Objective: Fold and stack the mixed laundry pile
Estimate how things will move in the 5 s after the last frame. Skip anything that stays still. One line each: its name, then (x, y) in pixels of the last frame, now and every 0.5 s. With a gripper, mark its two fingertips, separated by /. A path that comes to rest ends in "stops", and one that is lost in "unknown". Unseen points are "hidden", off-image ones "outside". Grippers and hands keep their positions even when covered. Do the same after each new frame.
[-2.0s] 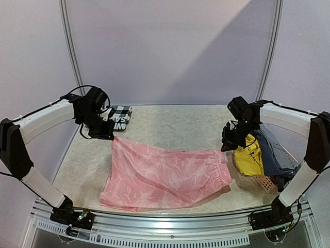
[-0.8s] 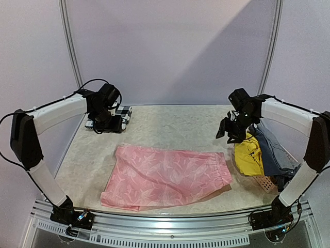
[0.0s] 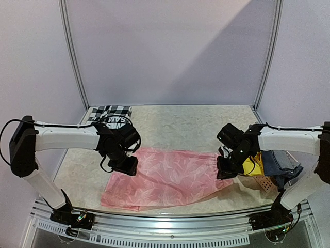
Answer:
pink patterned shorts: (159, 178) (160, 178) (152, 171) (150, 170) (150, 170) (148, 170) (145, 170) stops
robot's left gripper: (126, 171)/(135, 174) (122, 177)/(130, 179) (110, 168)/(118, 171) (107, 158)/(117, 161) (117, 150)/(128, 156) (116, 150)/(128, 156) (127, 150)/(138, 158) (182, 164)/(189, 179) (201, 172)/(204, 188) (202, 176)/(203, 190) (202, 175)/(202, 178)
robot's right gripper: (218, 178)/(221, 178) (218, 184)/(221, 184) (200, 162)/(208, 163) (205, 156)/(219, 160) (204, 164)/(214, 167) (201, 166)/(204, 167) (202, 165)/(203, 166) (204, 153)/(215, 158) (230, 145)/(245, 152) (240, 142)/(256, 150) (239, 139)/(256, 148)

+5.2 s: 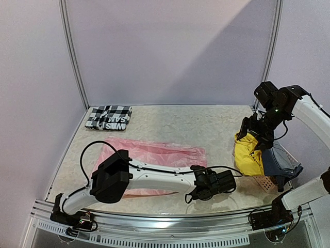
pink patterned shorts: (144, 169) (145, 169) (146, 169) (146, 169) (146, 169) (147, 169) (153, 171) (159, 171) (166, 171) (166, 173) (163, 176)
robot's left gripper: (203, 176)/(203, 177) (202, 160)/(203, 160) (203, 161)/(203, 161) (203, 162)/(203, 162) (203, 163)/(204, 163) (203, 163)/(204, 164) (188, 151)/(198, 163) (142, 155)/(154, 164) (113, 166)/(125, 170) (109, 177)/(120, 179) (114, 182)/(123, 184)
robot's right gripper: (238, 139)/(255, 148) (225, 132)/(241, 145) (210, 141)/(225, 155) (202, 154)/(215, 166) (200, 159)/(207, 167) (202, 161)/(203, 162) (209, 154)/(210, 155) (219, 141)/(220, 142) (208, 135)/(210, 135) (188, 137)/(189, 138) (171, 146)/(172, 146)

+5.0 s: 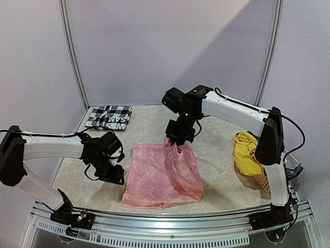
pink patterned shorts: (163, 176) (158, 176) (152, 176) (148, 177) (147, 177) (146, 177) (145, 177) (144, 177) (145, 176) (151, 174) (151, 174)
robot's left gripper: (114, 182)/(123, 184) (116, 185)/(125, 187) (118, 185)/(126, 187) (118, 185)/(126, 187) (103, 173)/(113, 174) (112, 153)/(121, 154) (127, 158)/(134, 161) (120, 163)/(127, 165) (114, 172)/(121, 172) (109, 185)/(116, 182) (107, 157)/(117, 155)
robot's right gripper: (172, 146)/(173, 147) (157, 151)/(158, 151) (146, 151)/(147, 152) (132, 155)/(137, 159) (126, 153)/(136, 161) (131, 148)/(143, 153) (137, 176)/(147, 177) (145, 189)/(153, 190) (153, 185)/(162, 185) (170, 169)/(178, 169) (166, 158)/(176, 156)

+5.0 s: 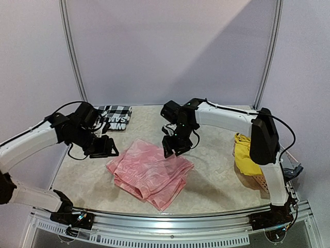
pink patterned shorts: (151, 174) (151, 174) (151, 174) (151, 174) (151, 174) (156, 174) (155, 154) (162, 136) (152, 120) (135, 115) (121, 111)
robot's left gripper: (108, 156)/(118, 154) (119, 148)/(130, 149) (118, 153)/(129, 154) (120, 156)/(131, 156) (126, 159)/(131, 159) (134, 156)/(134, 156) (140, 131)/(140, 131) (148, 116)/(148, 116) (138, 99)/(138, 99) (121, 100)/(121, 99) (106, 92)/(106, 92)
robot's right gripper: (166, 157)/(176, 155) (179, 144)/(196, 144) (185, 149)/(207, 153) (183, 149)/(205, 153) (184, 150)/(206, 154) (195, 156)/(216, 160) (212, 160)/(231, 166) (230, 167)/(247, 175) (242, 167)/(258, 178) (237, 170)/(254, 180) (231, 172)/(249, 181)

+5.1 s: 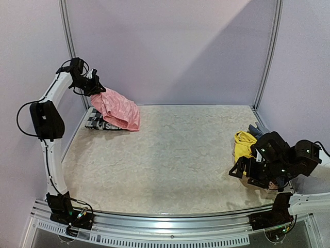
pink patterned shorts: (117, 110) (115, 111) (114, 114) (112, 116) stops
robot's left gripper: (105, 91)/(105, 91) (103, 92)/(103, 92) (95, 100)/(95, 100) (93, 103)/(93, 103) (85, 114)/(93, 110) (79, 101)/(91, 96) (94, 107)/(102, 102) (90, 113)/(96, 108) (82, 107)/(91, 101) (80, 105)/(91, 99) (94, 115)/(106, 110)
robot's right gripper: (230, 173)/(248, 181) (220, 173)/(239, 180) (206, 176)/(228, 181) (198, 177)/(220, 182) (192, 177)/(215, 181) (189, 177)/(212, 180) (187, 181)/(211, 183) (178, 176)/(202, 179) (180, 174)/(204, 175) (175, 158)/(200, 158) (175, 146)/(200, 144)

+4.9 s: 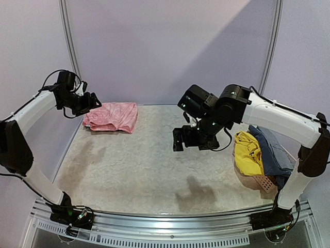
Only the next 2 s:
robot's left gripper: (90, 111)/(101, 105) (95, 125)/(108, 121) (77, 136)/(94, 133) (73, 135)/(91, 131) (76, 130)/(96, 126)
robot's right gripper: (174, 149)/(199, 148) (183, 131)/(208, 131) (209, 107)/(226, 119) (239, 99)/(245, 119) (248, 86)/(268, 102)

